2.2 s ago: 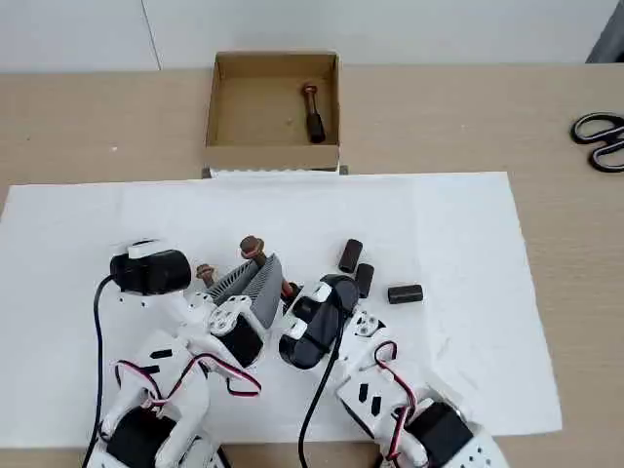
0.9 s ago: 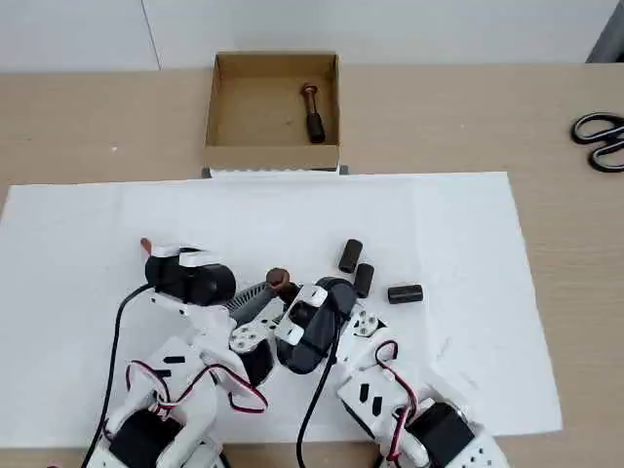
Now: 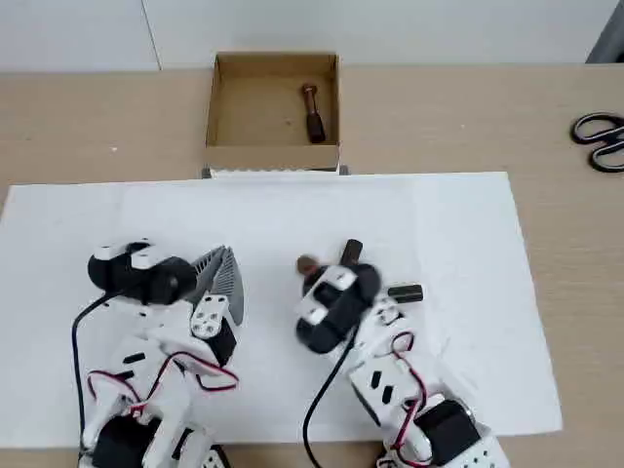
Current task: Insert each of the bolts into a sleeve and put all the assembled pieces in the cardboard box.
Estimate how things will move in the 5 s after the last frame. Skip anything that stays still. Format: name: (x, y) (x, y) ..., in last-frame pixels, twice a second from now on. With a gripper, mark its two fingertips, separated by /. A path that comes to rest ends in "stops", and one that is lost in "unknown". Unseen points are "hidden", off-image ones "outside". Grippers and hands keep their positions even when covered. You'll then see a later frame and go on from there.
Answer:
copper bolt: (320, 280) (349, 210) hidden hidden hidden hidden hidden (310, 121) stops
black sleeve: (318, 281) (348, 209) hidden hidden hidden hidden hidden (310, 123) stops
left gripper: (223, 247)/(230, 249) (207, 252)/(215, 253) (201, 253)/(208, 255) stops
right gripper: (309, 290)/(328, 275) (336, 216)/(358, 203) (306, 133)/(327, 121) (279, 91)/(300, 80) (277, 110)/(303, 96) (289, 129)/(319, 114) (300, 158)/(334, 148) (314, 216)/(351, 207) (319, 245)/(359, 238) (318, 252)/(362, 244) (323, 253)/(366, 248)

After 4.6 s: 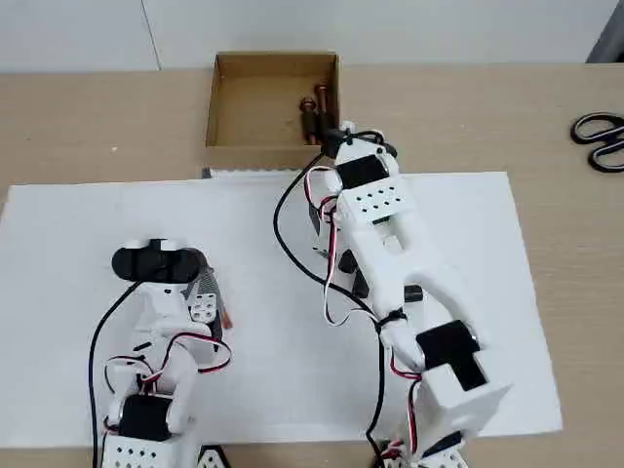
black sleeve: (350, 255) (350, 255) (352, 256) (355, 256) hidden hidden hidden (488, 286) (499, 288) stops
left gripper: (197, 254)/(204, 255) (197, 254)/(204, 255) (197, 254)/(204, 255) (197, 254)/(204, 255) (197, 254)/(204, 255) (182, 254)/(189, 256) (164, 256)/(173, 256) (166, 270)/(175, 268) (183, 290)/(199, 285) (192, 292)/(220, 281) (193, 291)/(232, 280)
right gripper: (318, 253)/(363, 245) (325, 253)/(367, 249) (335, 255)/(368, 254) (343, 257)/(367, 254) (363, 218)/(387, 214) (413, 226)/(436, 227) (445, 278)/(467, 285) (467, 287)/(489, 299) (482, 288)/(503, 302) stops

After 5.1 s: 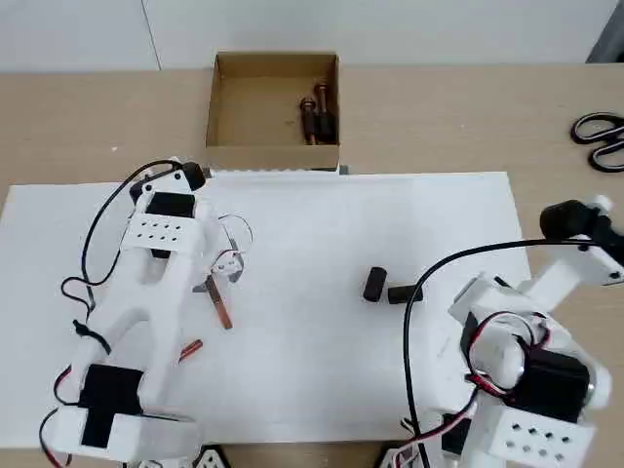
copper bolt: (215, 295) (215, 295) (215, 295) (209, 293) (203, 268) (226, 223) (226, 236) (220, 255) (222, 259) (221, 256) (247, 267)
black sleeve: (501, 289) (501, 289) (501, 289) (500, 286) (493, 275) (441, 268) (417, 274) (356, 267) (312, 291) (295, 310) (293, 312)
left gripper: (193, 291)/(234, 281) (185, 287)/(226, 274) (186, 297)/(227, 285) (196, 285)/(211, 279) (189, 260)/(204, 254) (215, 211)/(233, 208) (213, 217)/(234, 215) (204, 240)/(223, 233) (198, 242)/(219, 234) (195, 241)/(216, 232) (224, 250)/(246, 242)
right gripper: (485, 289)/(506, 302) (485, 289)/(506, 302) (485, 289)/(506, 302) (483, 286)/(505, 300) (478, 275)/(503, 288) (425, 270)/(453, 277) (402, 279)/(430, 279) (342, 275)/(369, 269) (300, 296)/(323, 286) (286, 319)/(306, 304) (284, 321)/(303, 305)

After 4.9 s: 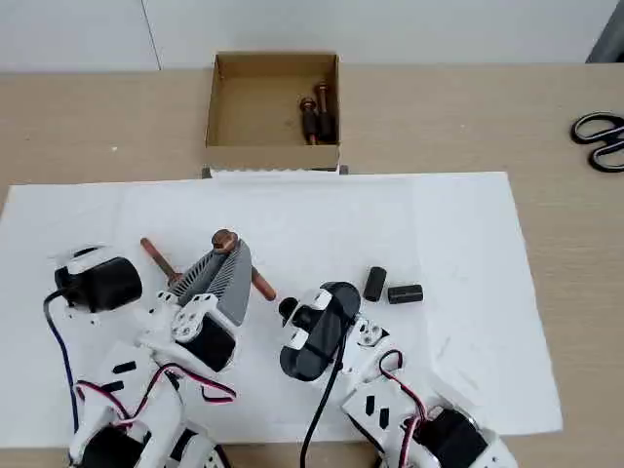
copper bolt: (244, 265) (261, 274) (265, 274) (272, 284) (280, 300) (279, 303) (281, 300) (290, 305) (300, 297) (316, 244) (331, 191)
black sleeve: (293, 313) (293, 310) (292, 308) hidden hidden hidden hidden hidden (298, 295) (314, 243) (331, 191)
left gripper: (220, 249)/(242, 241) (239, 255)/(260, 249) (244, 257)/(265, 250) (252, 267)/(273, 263) (261, 284)/(284, 283) (261, 287)/(284, 286) (256, 278)/(286, 281) (254, 277)/(284, 281) (248, 277)/(276, 282) (224, 281)/(245, 285) (200, 285)/(213, 288)
right gripper: (285, 322)/(303, 306) (284, 319)/(302, 302) (283, 317)/(302, 299) (282, 313)/(300, 296) (281, 309)/(297, 292) (279, 310)/(295, 292) (281, 307)/(297, 290) (281, 309)/(297, 291) (284, 300)/(301, 282) (301, 249)/(321, 234) (317, 198)/(341, 186)

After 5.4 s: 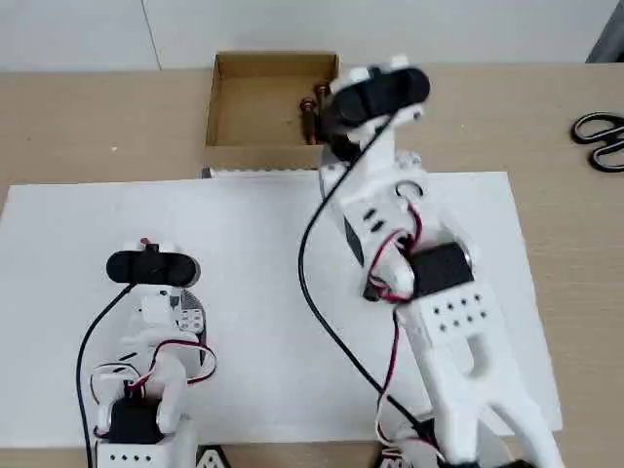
copper bolt: (343, 148) hidden hidden (243, 93) stops
black sleeve: (344, 149) (303, 112) (270, 83) (239, 96) stops
right gripper: (331, 157)/(357, 147) (293, 120)/(317, 109) (262, 93)/(292, 75) (264, 88)/(306, 69) (296, 123)/(339, 109) (343, 188)/(385, 177) (368, 248)/(409, 239) (366, 281)/(404, 273) (359, 287)/(395, 281) (362, 285)/(394, 283) (359, 286)/(392, 285)

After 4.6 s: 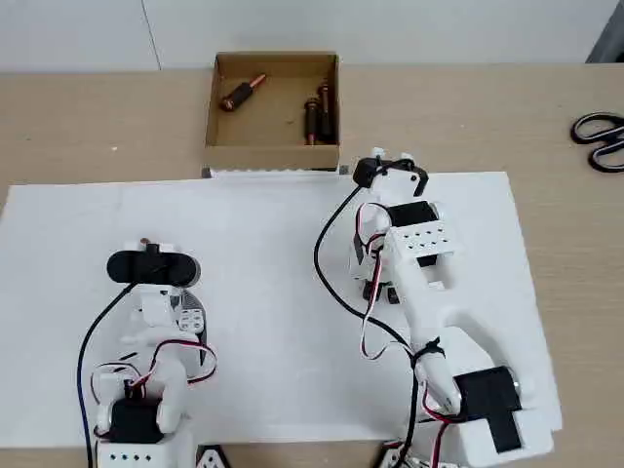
black sleeve: (374, 284) (372, 286) (368, 287) (367, 287) (363, 288) (360, 287) (364, 286) hidden hidden hidden hidden
left gripper: (180, 289)/(187, 291) (180, 289)/(187, 291) (180, 289)/(187, 291) (180, 289)/(187, 291) (180, 289)/(187, 291) (180, 289)/(187, 291) (180, 289)/(187, 291) (172, 286)/(179, 288) (135, 275)/(142, 275) (133, 272)/(145, 268) (142, 273)/(158, 264)
right gripper: (363, 286)/(395, 284) (358, 286)/(391, 286) (351, 287)/(383, 287) (351, 288)/(380, 287) (349, 289)/(374, 286) (349, 289)/(372, 285) (352, 287)/(376, 283) (395, 289)/(418, 287) (438, 307)/(462, 308) (459, 312)/(483, 317) (476, 313)/(499, 322)

